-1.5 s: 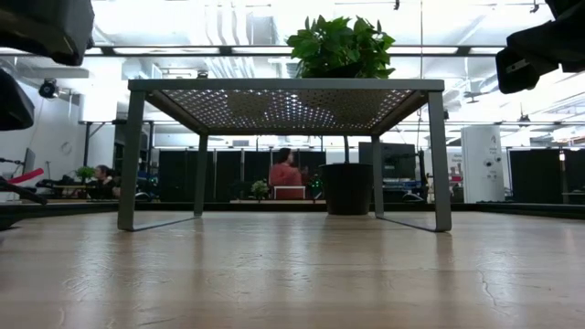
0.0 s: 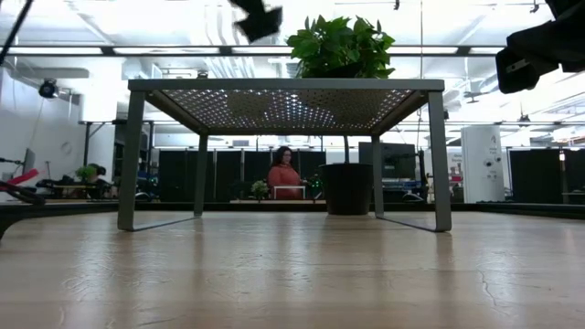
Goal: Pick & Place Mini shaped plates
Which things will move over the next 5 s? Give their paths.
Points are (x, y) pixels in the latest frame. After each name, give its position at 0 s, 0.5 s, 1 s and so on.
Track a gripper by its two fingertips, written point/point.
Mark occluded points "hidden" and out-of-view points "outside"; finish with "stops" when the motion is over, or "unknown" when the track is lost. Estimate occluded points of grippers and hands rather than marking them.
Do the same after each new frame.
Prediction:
dark pointed mini plate: (260, 24) (253, 52) (249, 75) (250, 74) (250, 74) (251, 75) hidden hidden hidden hidden hidden
robot's left gripper: (261, 6)/(261, 6) (249, 55)/(249, 55) (250, 72)/(250, 72) (250, 68)/(250, 68) (253, 63)/(253, 63) (252, 69)/(252, 69) (249, 69)/(253, 72) (243, 60)/(247, 58) outside outside outside

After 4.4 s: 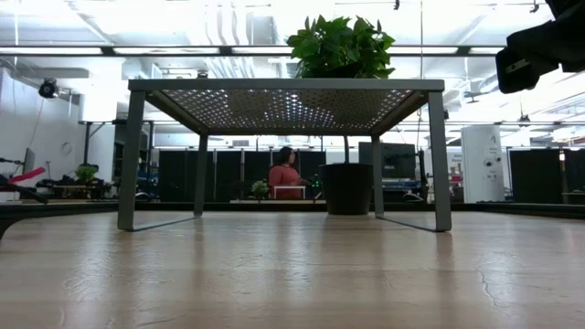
dark angular mini plate: hidden hidden hidden hidden hidden hidden (139, 1) (224, 6) (255, 45) (247, 72) (248, 75)
robot's left gripper: outside outside outside outside outside outside outside outside (252, 36)/(252, 36) (248, 51)/(248, 51) (248, 62)/(248, 62)

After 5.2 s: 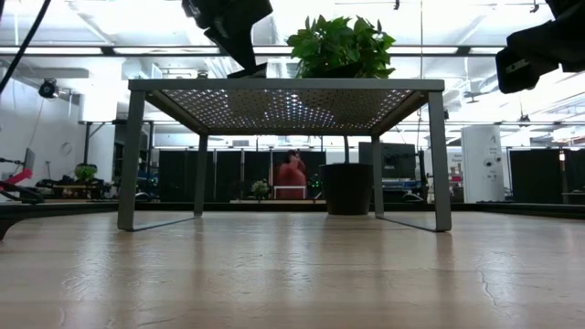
robot's left gripper: (247, 62)/(248, 62) (246, 60)/(250, 62) (231, 59)/(233, 58) (188, 35)/(185, 30) (53, 94)/(35, 89) outside outside outside outside outside (47, 4)/(47, 3)

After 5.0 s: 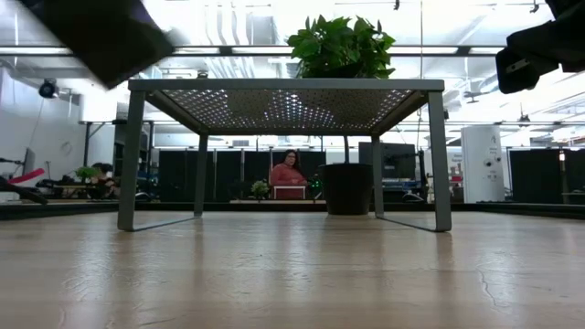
dark purple mini plate: (105, 32) hidden hidden (258, 14) (262, 45) (253, 71) (249, 74) (249, 74) hidden hidden hidden
robot's left gripper: (47, 4)/(47, 3) outside outside outside (252, 35)/(252, 35) (246, 61)/(246, 61) (240, 67)/(240, 67) (240, 68)/(240, 68) (237, 66)/(243, 70) (228, 53)/(232, 54) (232, 30)/(232, 30)

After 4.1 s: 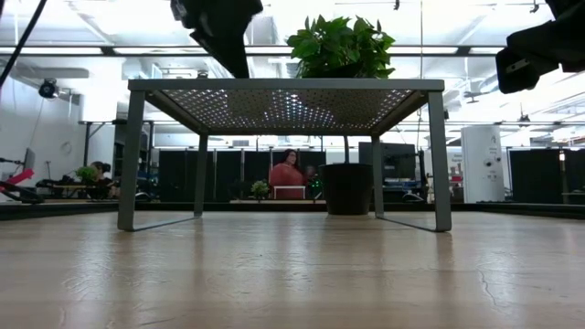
robot's left gripper: (236, 67)/(242, 70) (226, 51)/(227, 51) outside (163, 37)/(163, 37) (139, 30)/(139, 30) (111, 39)/(111, 39) (118, 56)/(118, 56) stops
robot's right gripper: (511, 39)/(510, 39) (511, 39)/(510, 39) (511, 39)/(510, 39) (511, 39)/(511, 39) (510, 38)/(510, 38) (508, 1)/(508, 1) (512, 11)/(512, 11) (510, 33)/(510, 33) stops

